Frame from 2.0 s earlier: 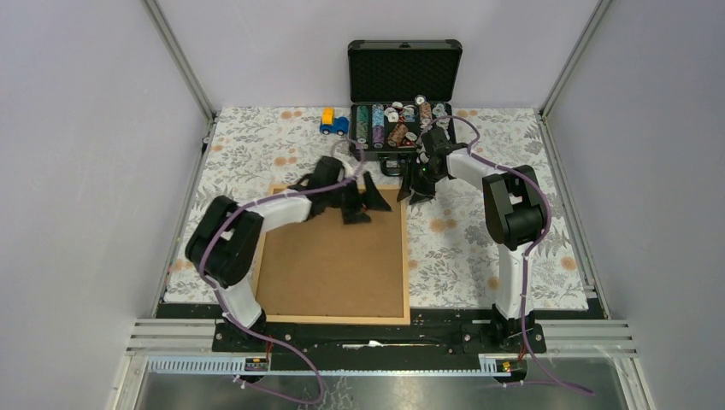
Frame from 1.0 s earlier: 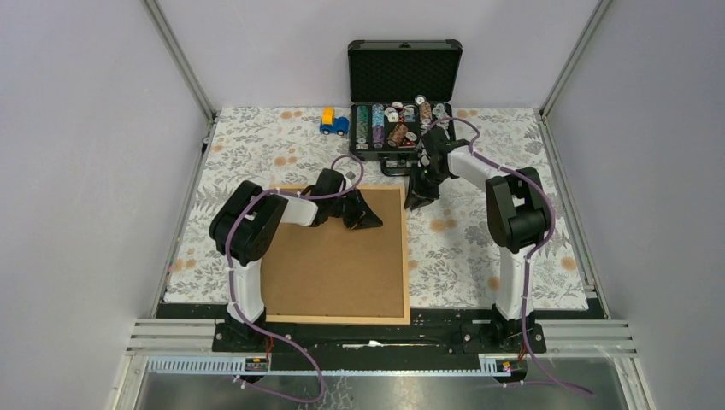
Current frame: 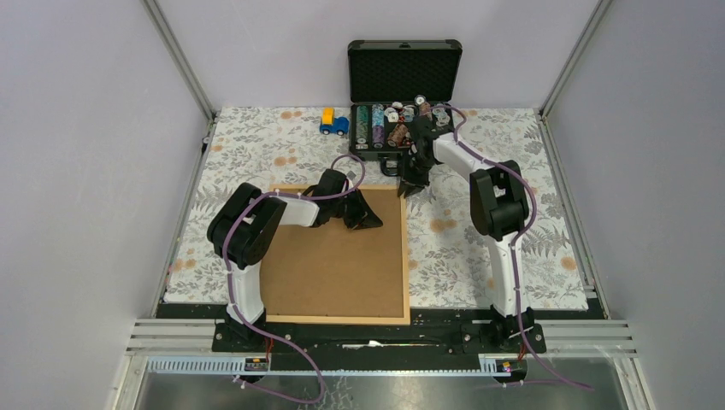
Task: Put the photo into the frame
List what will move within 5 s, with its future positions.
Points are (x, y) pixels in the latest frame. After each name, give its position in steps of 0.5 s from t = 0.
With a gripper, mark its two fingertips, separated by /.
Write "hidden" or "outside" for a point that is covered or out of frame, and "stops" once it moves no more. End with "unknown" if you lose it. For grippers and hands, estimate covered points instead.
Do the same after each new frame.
robot's left gripper: (381, 224)/(382, 223) (381, 223)/(382, 223) (381, 223)/(382, 223) (381, 223)/(381, 223) (380, 223)/(381, 222) (376, 221)/(379, 219) (359, 210)/(378, 205) (347, 216)/(369, 214) (356, 235)/(379, 234) (383, 245)/(406, 247) (399, 257)/(427, 271)
robot's right gripper: (398, 195)/(404, 197) (397, 201)/(404, 200) (392, 198)/(403, 197) (399, 190)/(409, 189) (399, 193)/(409, 192) (396, 193)/(409, 192) (394, 201)/(417, 200) (401, 243)/(415, 244) (401, 244)/(406, 244) (402, 244)/(407, 245) (387, 229)/(387, 229)

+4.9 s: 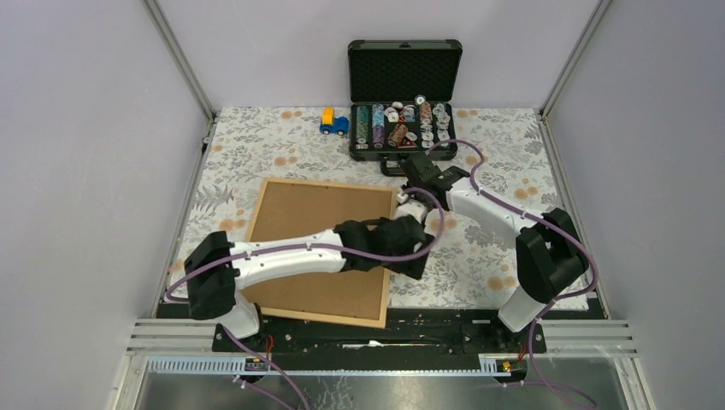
wooden picture frame with photo: (321, 250) (318, 250) (316, 249) (316, 249) (317, 243) (320, 228) (323, 215) (321, 215) (338, 218) (367, 207) (366, 155)
robot's left gripper: (395, 256)/(424, 268) (371, 259)/(402, 275) (335, 213)/(367, 220) (338, 221)/(368, 229) (338, 221)/(367, 230) (361, 237)/(382, 261) (373, 267)/(381, 303) (369, 259)/(371, 272) (375, 253)/(376, 257) (418, 221)/(421, 228) (330, 96)/(336, 96)
robot's right gripper: (389, 232)/(392, 233) (385, 234)/(395, 239) (377, 288)/(403, 294) (376, 305)/(390, 309) (375, 313)/(375, 313) (378, 270)/(380, 271) (388, 268)/(390, 269) (387, 268)/(388, 269) (380, 208)/(407, 224) (456, 133)/(490, 139) (464, 70)/(499, 79)

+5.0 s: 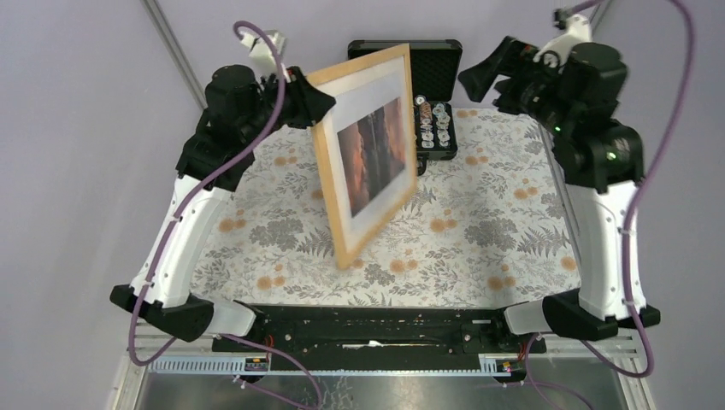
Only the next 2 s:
wooden picture frame with photo: (366, 152) (346, 202) (322, 206) (320, 217) (319, 223)
robot's left gripper: (327, 96)/(333, 96) (273, 158)/(274, 154) (237, 179)/(239, 175) (211, 215)/(228, 188) (214, 134)/(240, 114)
robot's right gripper: (461, 73)/(495, 81) (435, 100)/(465, 109) (427, 124)/(455, 132) (434, 127)/(463, 133) (447, 132)/(479, 133)

